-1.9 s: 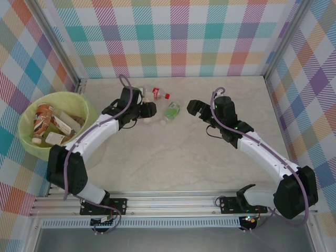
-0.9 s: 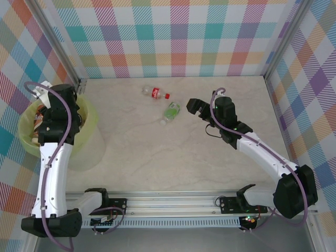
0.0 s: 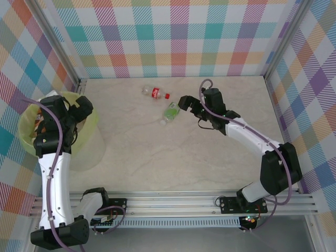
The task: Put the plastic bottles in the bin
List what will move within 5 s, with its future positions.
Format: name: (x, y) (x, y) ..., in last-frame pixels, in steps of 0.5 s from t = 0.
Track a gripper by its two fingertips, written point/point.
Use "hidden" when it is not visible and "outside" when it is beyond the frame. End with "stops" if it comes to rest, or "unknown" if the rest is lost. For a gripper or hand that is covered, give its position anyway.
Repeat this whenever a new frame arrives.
green-label bottle: (171, 113) (171, 113) (170, 112) (169, 110) (174, 112) (177, 112) (175, 109) (164, 103) (150, 95) (142, 90) hidden
robot's left gripper: (64, 116)/(83, 102) (93, 105)/(107, 98) (111, 111)/(122, 105) (125, 113)/(136, 108) (129, 115)/(142, 110) (150, 116)/(164, 116) (170, 112)/(180, 114) (173, 109)/(180, 111) (160, 107)/(169, 108) (117, 88)/(129, 88) (51, 106)/(62, 98)
robot's right gripper: (181, 102)/(195, 109) (173, 103)/(187, 109) (172, 102)/(186, 107) (168, 103)/(179, 107) (169, 108)/(177, 110) (172, 98)/(179, 102) (169, 99)/(175, 103) (170, 97)/(179, 104) (186, 96)/(200, 102) (192, 100)/(209, 106) (189, 101)/(205, 107)

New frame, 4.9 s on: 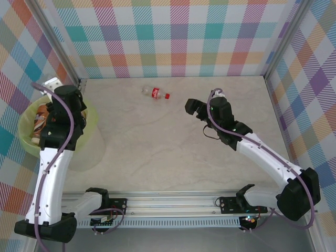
red-label cola bottle: (155, 93) (155, 93) (155, 93) (155, 93) (155, 93) (155, 93) (154, 93) (155, 92) (157, 91) (159, 87) (158, 72)
robot's left gripper: (56, 100)/(68, 94) (44, 129)/(52, 119) (46, 132)/(60, 111) (79, 104)/(99, 93) (130, 83)/(151, 78) (149, 85)/(166, 78) (149, 96)/(161, 86) (149, 101)/(161, 91) (151, 98)/(159, 94) (155, 96)/(164, 95) (157, 76)/(168, 76)
robot's right gripper: (190, 102)/(206, 108) (185, 99)/(201, 104) (181, 100)/(197, 105) (183, 100)/(199, 105) (193, 110)/(210, 114) (202, 117)/(220, 122) (203, 118)/(221, 123) (203, 118)/(221, 123) (203, 118)/(221, 123) (202, 119)/(220, 123) (195, 118)/(213, 122)

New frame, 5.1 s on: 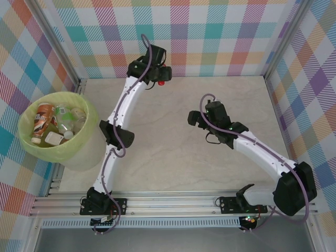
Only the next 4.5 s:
red-label cola bottle: (157, 67) (130, 68) (88, 87) (61, 109) (43, 126) (38, 134) (41, 136) (44, 138) stops
robot's left gripper: (155, 74)/(166, 74) (128, 73)/(141, 72) (85, 94)/(101, 91) (54, 119)/(67, 111) (46, 134)/(56, 123) (35, 142)/(49, 120) (49, 115)/(67, 97) (102, 92)/(123, 87) (114, 121)/(133, 123) (110, 131)/(128, 131)
robot's right gripper: (192, 116)/(210, 120) (183, 108)/(200, 111) (180, 104)/(196, 107) (177, 103)/(192, 102) (178, 105)/(193, 104) (178, 105)/(193, 103) (185, 102)/(202, 103) (199, 105)/(217, 108) (220, 111)/(240, 114) (226, 126)/(244, 128)

